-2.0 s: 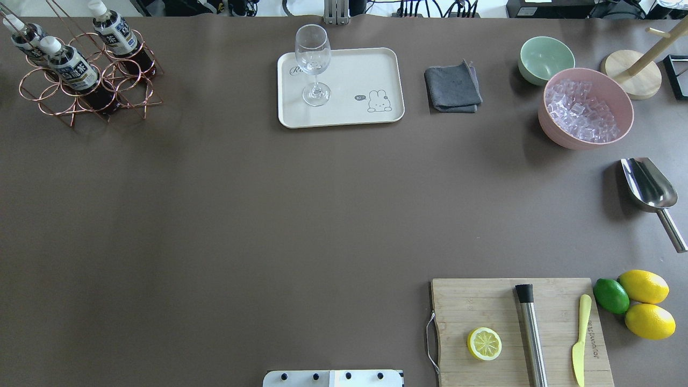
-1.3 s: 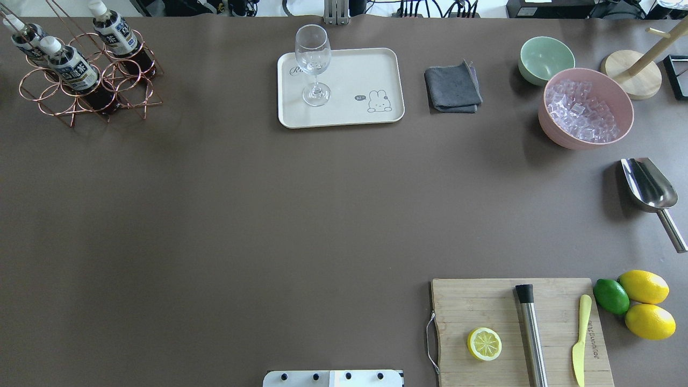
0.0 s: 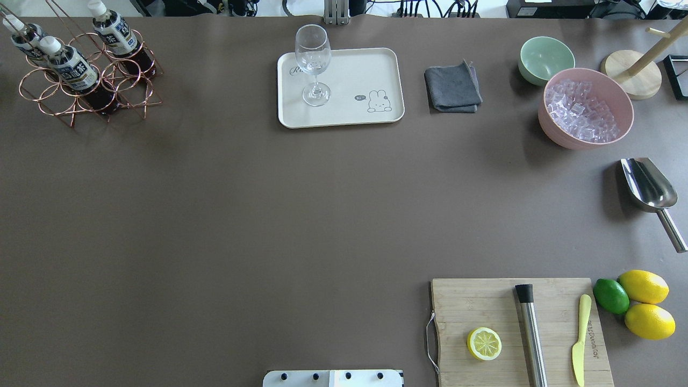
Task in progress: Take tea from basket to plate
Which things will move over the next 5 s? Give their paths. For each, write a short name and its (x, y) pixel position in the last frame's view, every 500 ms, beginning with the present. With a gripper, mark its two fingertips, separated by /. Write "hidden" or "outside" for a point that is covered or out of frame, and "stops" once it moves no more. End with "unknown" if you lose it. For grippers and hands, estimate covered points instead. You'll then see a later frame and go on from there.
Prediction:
robot's left gripper: outside outside outside outside outside outside outside outside/(1, 1) outside/(2, 1) outside outside

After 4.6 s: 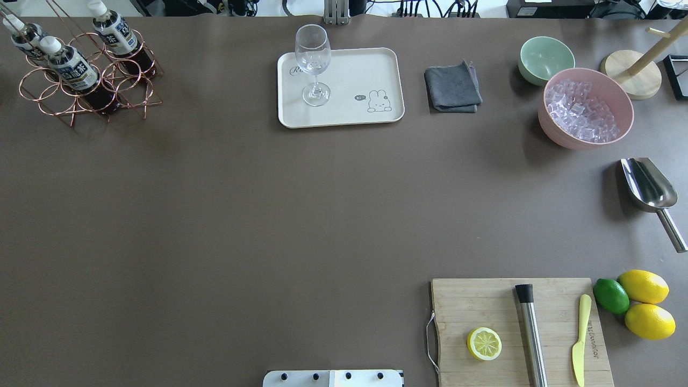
copper wire basket: (84, 73) (84, 73) (84, 73) (86, 74) (69, 69) (43, 76) (32, 105) (94, 155) (155, 206) (196, 232) (235, 256)
white-capped tea bottle: (81, 77) (81, 77) (81, 77) (82, 79) (65, 73) (31, 85) (18, 118) (85, 168) (153, 219) (199, 247) (242, 273)
white-capped tea bottle: (123, 42) (123, 42) (123, 42) (126, 46) (112, 38) (87, 43) (71, 63) (134, 106) (197, 150) (238, 179) (275, 206)
white-capped tea bottle: (40, 49) (40, 49) (40, 49) (44, 49) (25, 38) (3, 47) hidden hidden (93, 184) (137, 212) (182, 242)
robot's left gripper: outside outside outside outside outside outside outside outside (39, 119)/(40, 137) (122, 173)/(125, 190) (183, 201)/(187, 216)

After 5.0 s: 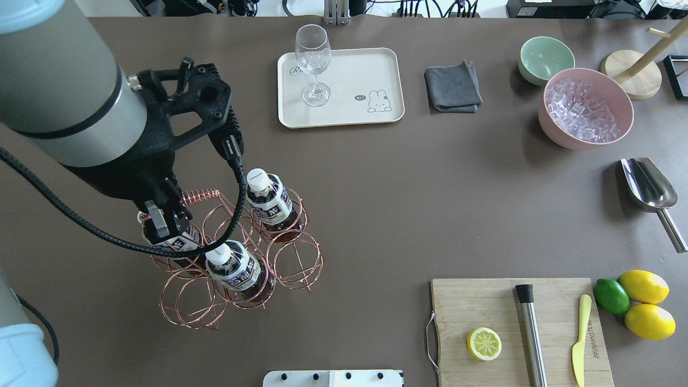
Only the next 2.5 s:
copper wire basket: (232, 255) (264, 257) (301, 252) (328, 249) (337, 247) (336, 246)
white-capped tea bottle: (240, 271) (268, 274) (305, 264) (330, 263) (338, 259) (336, 260)
white-capped tea bottle: (273, 204) (302, 211) (337, 203) (364, 203) (373, 201) (370, 203)
white-capped tea bottle: (181, 241) (204, 242) (243, 230) (272, 227) (282, 224) (282, 223)
robot's left gripper: (179, 200)/(183, 216) (227, 202)/(231, 217) (270, 201)/(274, 217) (310, 199)/(314, 214) (319, 195)/(322, 209) (318, 195)/(321, 209)

